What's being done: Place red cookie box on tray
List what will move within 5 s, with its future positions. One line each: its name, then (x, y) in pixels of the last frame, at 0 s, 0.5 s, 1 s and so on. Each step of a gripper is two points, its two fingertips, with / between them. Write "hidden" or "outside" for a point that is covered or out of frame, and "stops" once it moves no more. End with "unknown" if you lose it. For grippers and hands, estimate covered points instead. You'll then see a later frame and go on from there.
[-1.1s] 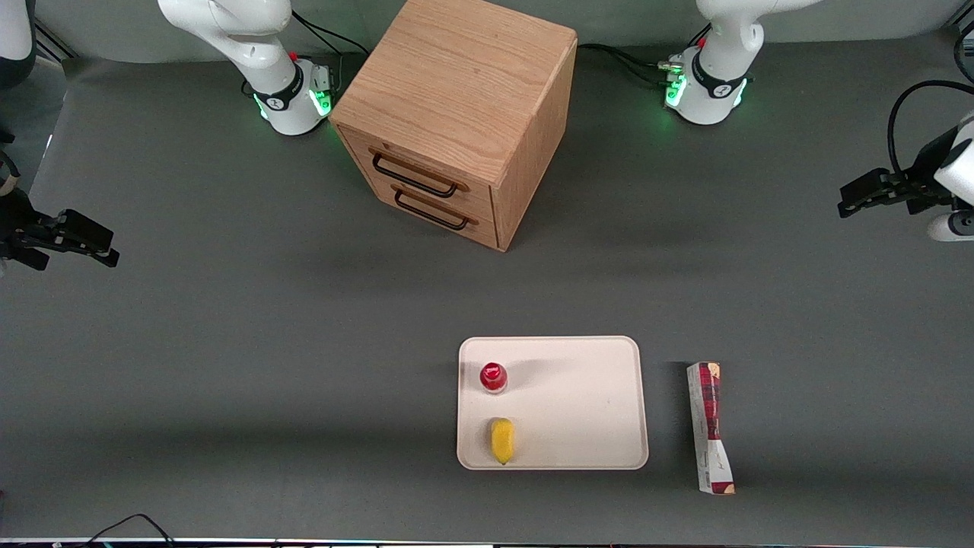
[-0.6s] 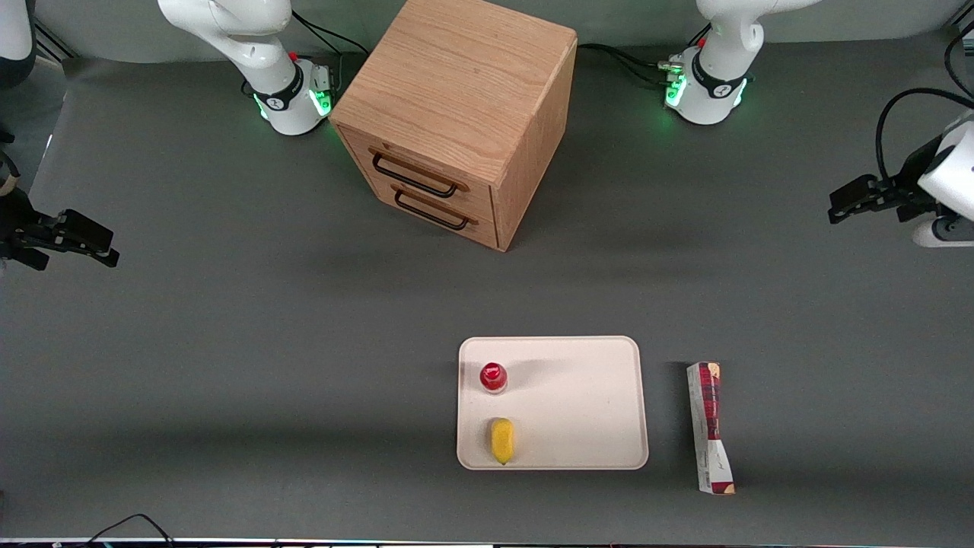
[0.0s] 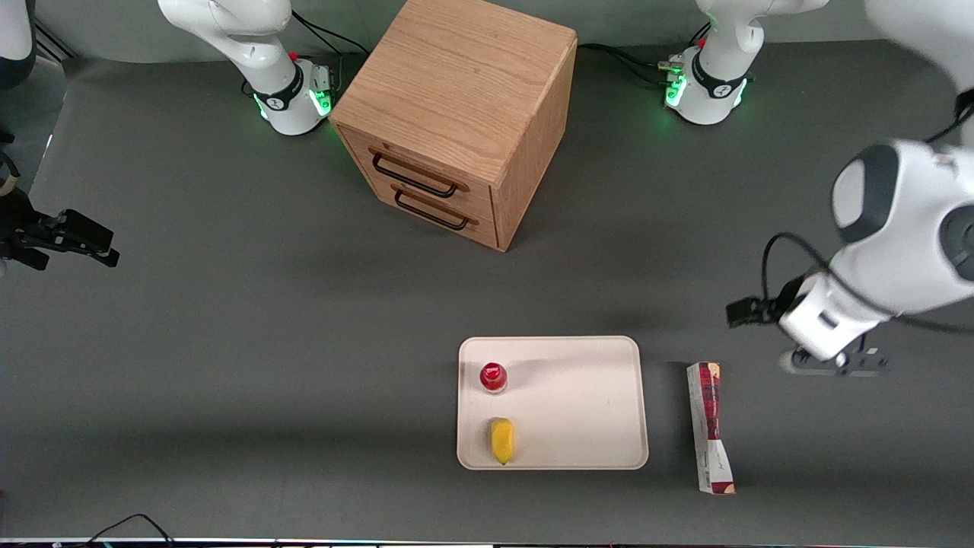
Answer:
red cookie box: (709, 428) (709, 428) (709, 428) (709, 428) (717, 433) (709, 424) (648, 414) (627, 412) stops
gripper: (731, 325)/(784, 326) (681, 405)/(728, 407) (686, 420)/(730, 421) (690, 423)/(716, 424) (708, 432)/(712, 432) (711, 421)/(714, 421) (627, 413)/(630, 413) (616, 410)/(619, 410) (620, 409)/(623, 409) (612, 413)/(635, 414) (655, 419)/(703, 414)

